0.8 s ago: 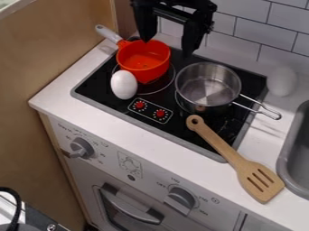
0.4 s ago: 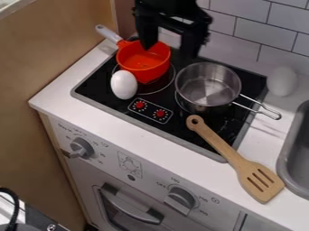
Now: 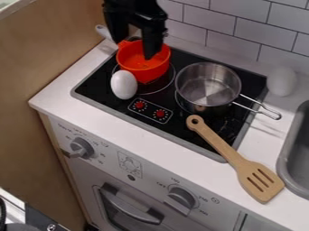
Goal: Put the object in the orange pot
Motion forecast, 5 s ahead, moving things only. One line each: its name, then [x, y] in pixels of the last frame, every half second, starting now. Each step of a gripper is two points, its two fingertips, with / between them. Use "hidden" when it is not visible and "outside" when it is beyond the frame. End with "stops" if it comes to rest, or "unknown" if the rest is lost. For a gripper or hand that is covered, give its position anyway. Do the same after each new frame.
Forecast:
white toy egg: [124, 84] [124, 84] [124, 84] [124, 84] [123, 84] [124, 86] [125, 86] [124, 84] [125, 56] [135, 23] [140, 24]
black robot gripper: [118, 43]/[149, 59] [117, 56]/[146, 72] [117, 68]/[144, 85] [114, 79]/[141, 96] [107, 83]/[132, 101] [109, 92]/[136, 109] [113, 92]/[136, 104] [115, 89]/[134, 100] [115, 61]/[136, 72] [124, 28]/[146, 39] [129, 29]/[150, 41]

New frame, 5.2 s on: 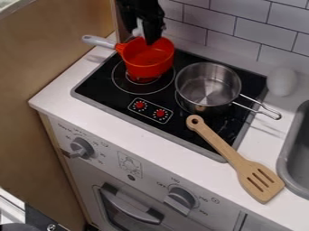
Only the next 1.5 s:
white toy egg: [141, 28] [154, 47] [154, 50] [154, 50]
black robot gripper: [130, 33]/[150, 45] [127, 36]/[154, 51] [126, 38]/[154, 52] [125, 38]/[156, 52]

